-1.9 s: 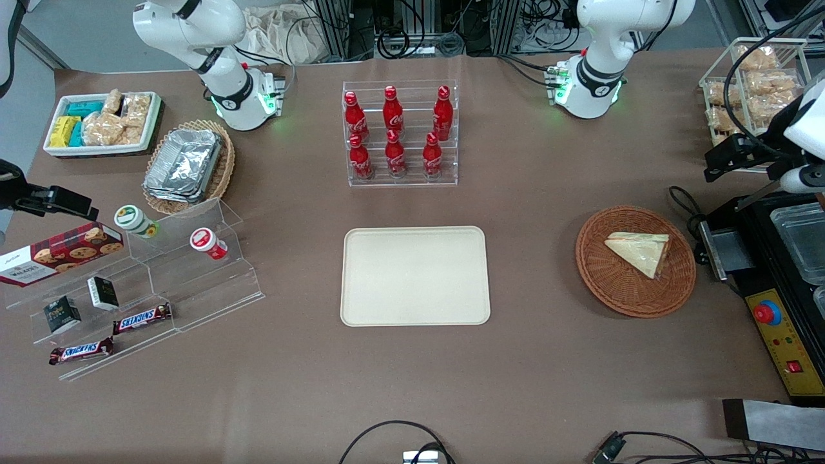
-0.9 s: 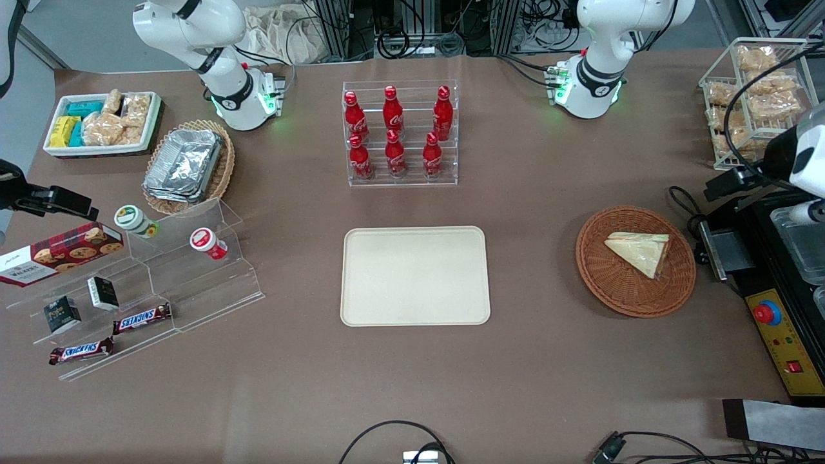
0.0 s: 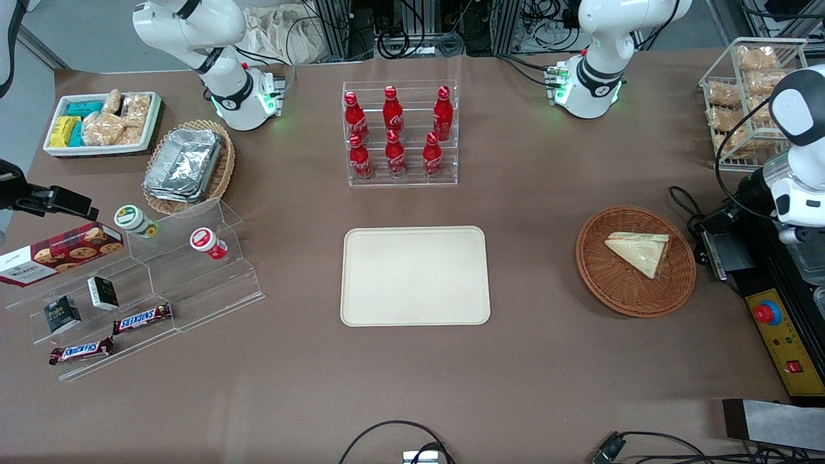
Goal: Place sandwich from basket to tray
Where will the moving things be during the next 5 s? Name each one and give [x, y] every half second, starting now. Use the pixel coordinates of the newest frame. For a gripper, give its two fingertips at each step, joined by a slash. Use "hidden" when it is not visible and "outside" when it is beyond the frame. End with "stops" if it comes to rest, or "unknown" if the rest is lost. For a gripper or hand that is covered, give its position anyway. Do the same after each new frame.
triangular sandwich: [641, 251] [641, 251] [641, 251] [641, 251] [641, 251] [640, 251] [633, 254] [634, 254] [636, 245] [622, 225] [586, 215]
gripper: [698, 227]/[724, 205] [683, 232]/[703, 208] [670, 238]/[687, 215] [659, 246]/[675, 223] [652, 253]/[668, 231] [644, 259]/[660, 237] [640, 256]/[648, 246] [643, 254]/[647, 249] [644, 244]/[649, 239] [629, 220]/[634, 218] [589, 207]/[595, 206]

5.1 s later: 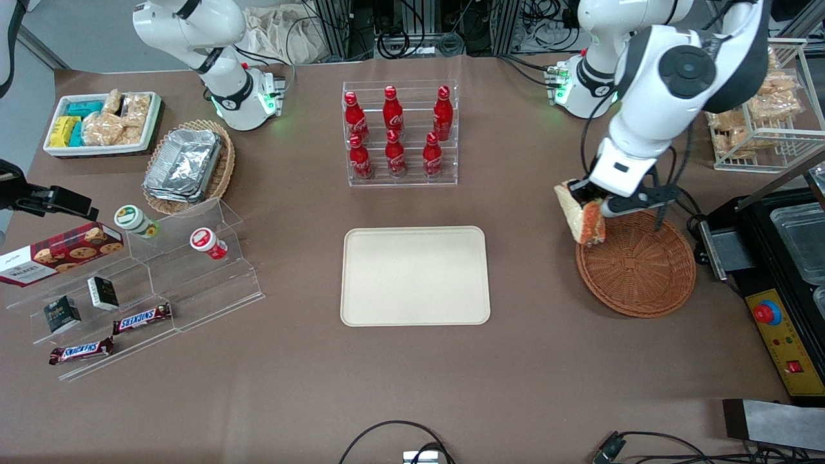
triangular sandwich: [581, 214] [543, 216] [510, 226] [492, 242] [476, 256] [463, 262] [457, 263] [454, 263] [456, 263] [458, 263] hidden
gripper: [584, 206]/[590, 205] [544, 203]/[551, 203] [506, 211]/[512, 211] [501, 236]/[507, 236] [475, 245]/[480, 246] [461, 255]/[466, 255] [453, 256]/[458, 257] [450, 258]/[457, 259] [441, 258]/[468, 259] [445, 264]/[477, 263] [456, 278]/[494, 273]

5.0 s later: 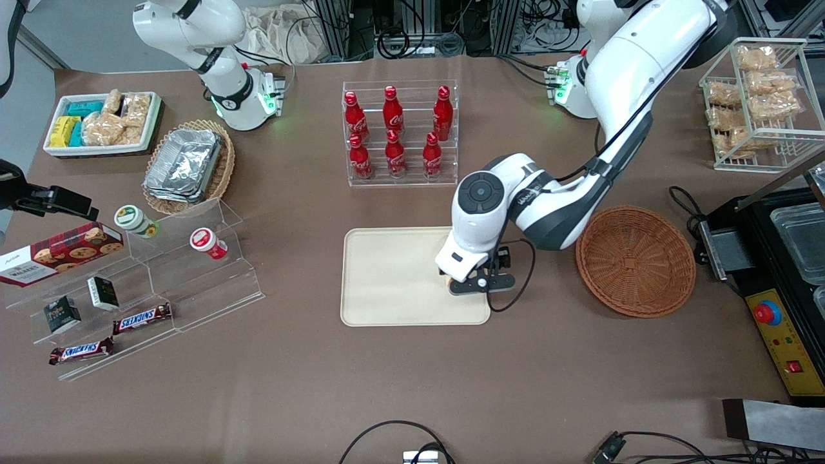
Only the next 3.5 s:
gripper: [455, 276]/[493, 272] [513, 301]/[554, 286] [572, 305]/[615, 285] [632, 296]/[679, 279] [694, 277]/[748, 265] [715, 247]/[773, 238] [720, 213]/[780, 206] [716, 199]/[775, 194]

